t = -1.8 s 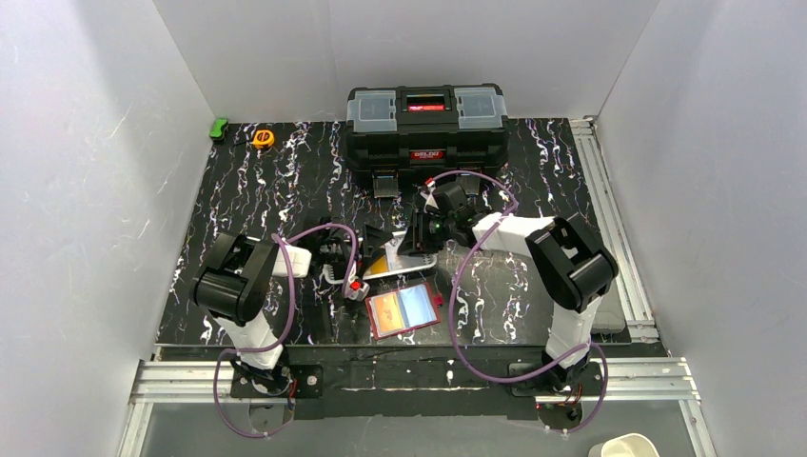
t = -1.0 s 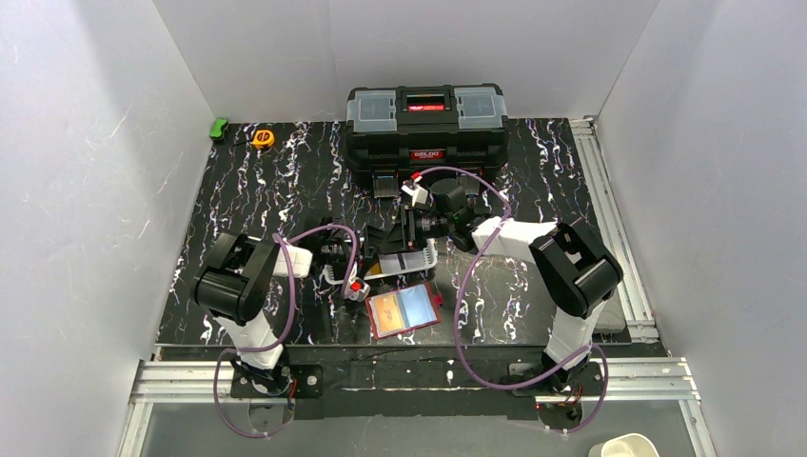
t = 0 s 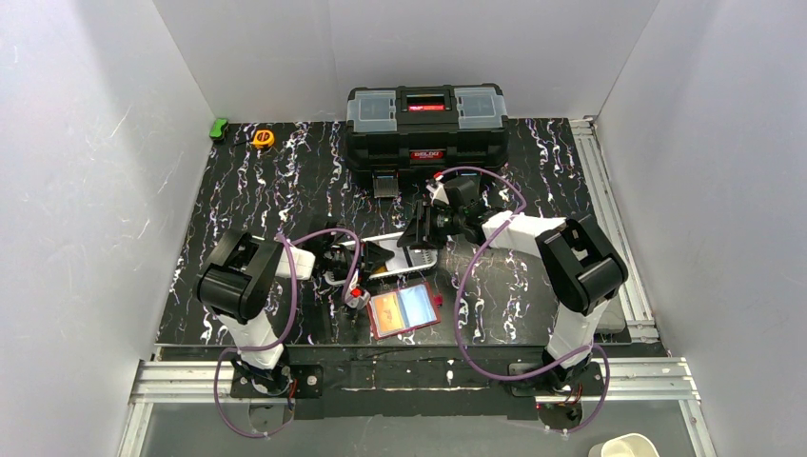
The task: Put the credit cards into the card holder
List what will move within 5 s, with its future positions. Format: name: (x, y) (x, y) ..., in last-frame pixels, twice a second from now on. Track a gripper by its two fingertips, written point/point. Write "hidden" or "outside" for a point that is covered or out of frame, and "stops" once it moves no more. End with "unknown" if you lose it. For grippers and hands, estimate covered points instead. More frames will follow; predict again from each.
silver credit card: (400, 258) (397, 255) (387, 250) (383, 243) (381, 241) (377, 240) (376, 238) (381, 216) (386, 213) (392, 217) (395, 220)
left gripper: (393, 254)/(387, 260) (389, 249)/(385, 254) (386, 246)/(384, 250) (384, 241)/(383, 243) (382, 239)/(381, 242) (380, 239)/(379, 242) (378, 236)/(377, 240) (376, 214)/(376, 218) (381, 212)/(381, 216) (388, 218)/(387, 222) (392, 221)/(391, 225)
right gripper: (398, 245)/(411, 249) (397, 245)/(411, 249) (401, 238)/(414, 243) (406, 225)/(417, 235) (391, 225)/(402, 235) (392, 224)/(391, 236) (398, 223)/(385, 242) (420, 184)/(437, 201) (422, 185)/(437, 202) (417, 202)/(418, 219) (406, 217)/(403, 226)

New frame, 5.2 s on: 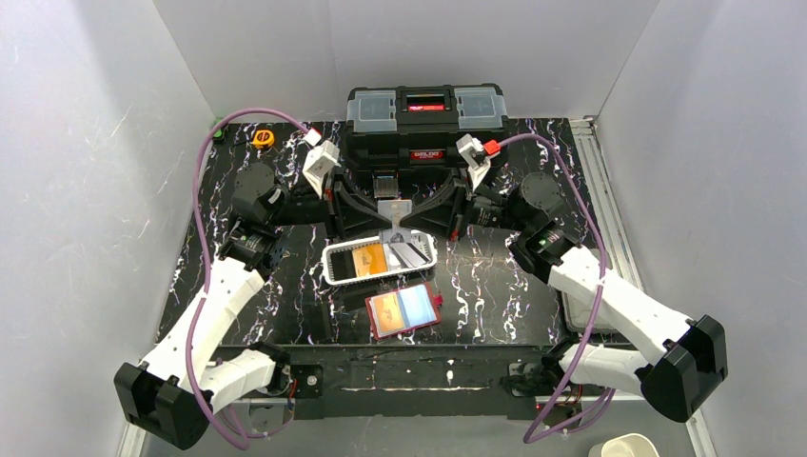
silver credit card: (395, 220) (408, 239) (427, 274) (440, 293) (441, 294) stops
left gripper: (392, 221)/(391, 225) (373, 217)/(379, 249) (358, 260)/(360, 277) (364, 294)/(361, 308) (373, 299)/(369, 311) (374, 301)/(370, 312) stops
right gripper: (401, 221)/(401, 225) (411, 239)/(413, 243) (426, 273)/(430, 277) (438, 290)/(442, 294) (440, 291)/(443, 294) (437, 291)/(441, 295) stops

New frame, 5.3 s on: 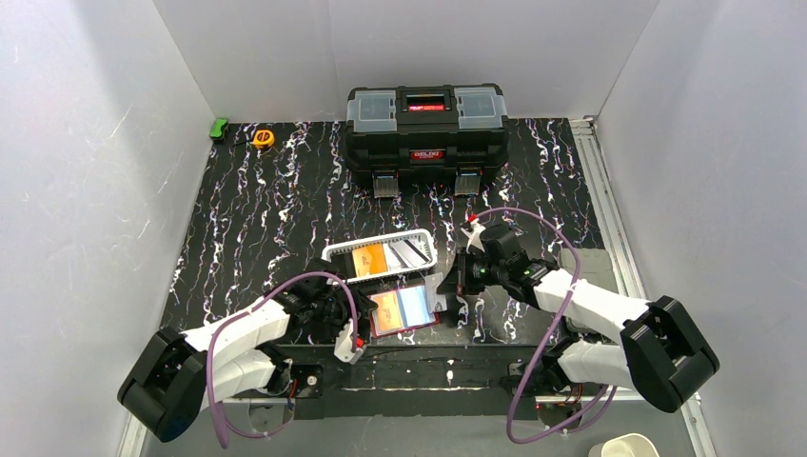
silver credit card: (436, 293) (436, 294) (437, 299) (436, 300) (431, 303) (422, 303) (412, 304) stops
right gripper: (436, 290)/(440, 294) (435, 292)/(439, 295) (436, 296)/(440, 300) (435, 299)/(439, 303) (430, 300)/(434, 304) (421, 301)/(425, 305) (411, 301)/(415, 305) (403, 305)/(407, 309) (405, 302)/(409, 306) stops

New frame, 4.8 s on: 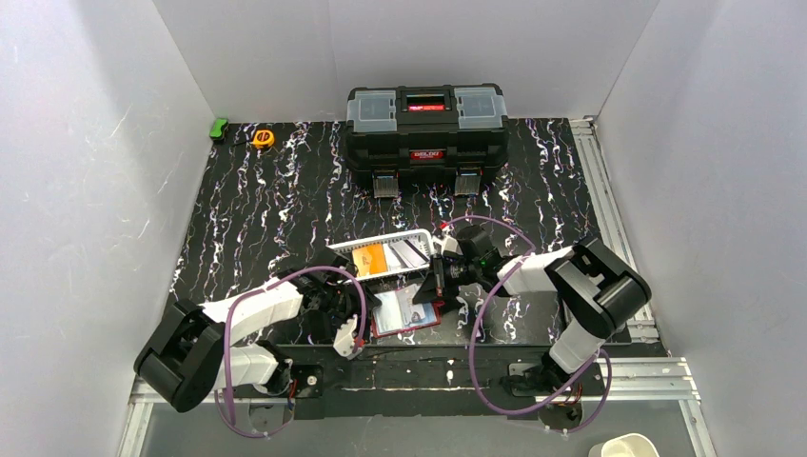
silver credit card: (410, 306) (405, 307) (401, 309) (397, 311) (393, 312) (390, 315) (388, 316) stops
right gripper: (412, 300)/(416, 304) (409, 302)/(412, 305) (403, 305)/(409, 308) (396, 309)/(406, 311) (390, 313)/(403, 313) (388, 317)/(403, 316) (391, 323)/(406, 320) (392, 329)/(407, 325) (393, 332)/(408, 326) (396, 331)/(412, 325) (390, 335)/(406, 326)

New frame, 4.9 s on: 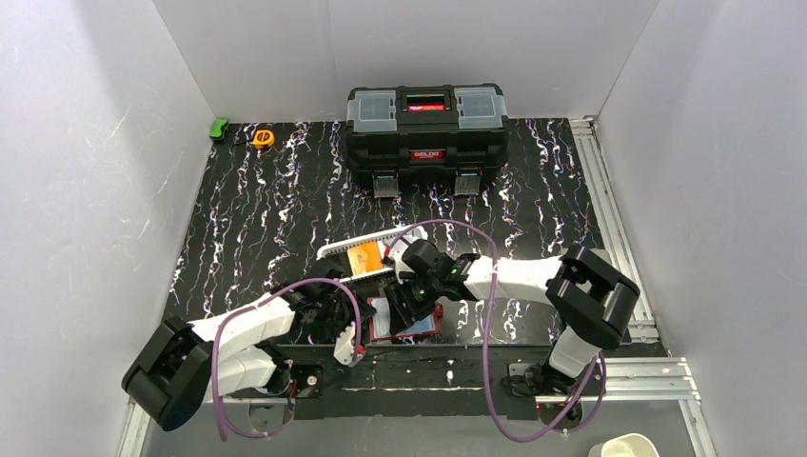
silver credit card: (385, 317) (383, 318) (385, 317) (385, 317) (384, 317) (381, 317) (371, 312) (374, 305) (377, 298) (374, 304) (371, 302)
red card holder: (403, 317) (402, 318) (403, 318) (403, 317) (402, 317) (397, 317) (388, 309) (390, 303) (391, 298) (388, 307) (386, 307)
left gripper: (377, 311)/(372, 318) (378, 307)/(372, 316) (364, 299)/(362, 312) (358, 303)/(356, 316) (363, 312)/(360, 322) (378, 327)/(374, 332) (373, 324)/(368, 332) (379, 314)/(373, 322) (386, 303)/(380, 311) (399, 308)/(392, 316) (364, 299)/(360, 307)
right gripper: (391, 335)/(407, 326) (386, 336)/(402, 327) (395, 324)/(410, 320) (416, 319)/(429, 316) (432, 316)/(442, 314) (440, 314)/(448, 312) (427, 302)/(435, 303) (427, 300)/(434, 302) (426, 301)/(434, 304) (423, 313)/(432, 317) (425, 316)/(434, 319)

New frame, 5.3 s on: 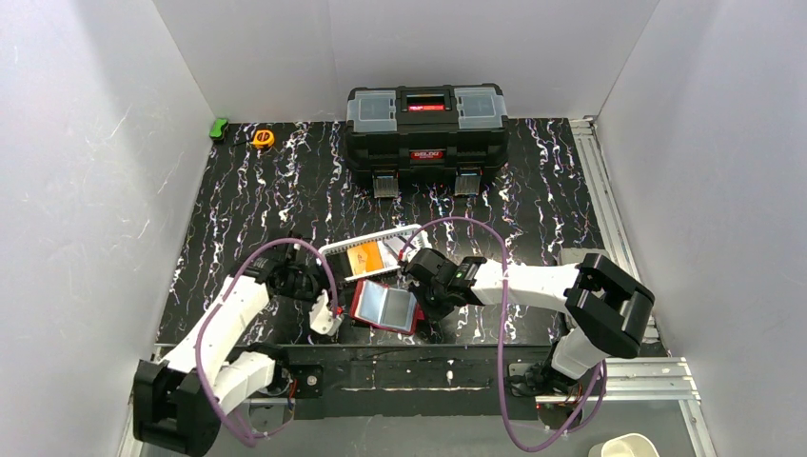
silver credit card: (371, 302) (372, 302) (377, 302) (389, 304) hidden hidden hidden hidden hidden hidden hidden
red card holder: (386, 307) (387, 307) (392, 306) (399, 307) (402, 310) (405, 311) stops
left gripper: (335, 284)/(334, 293) (345, 294)/(341, 301) (360, 298)/(354, 306) (381, 300)/(375, 309) (401, 293)/(395, 299) (408, 292)/(401, 299) (409, 290)/(401, 302) (407, 289)/(402, 297) (408, 298)/(402, 304) (407, 306)/(401, 313) (407, 307)/(401, 315)

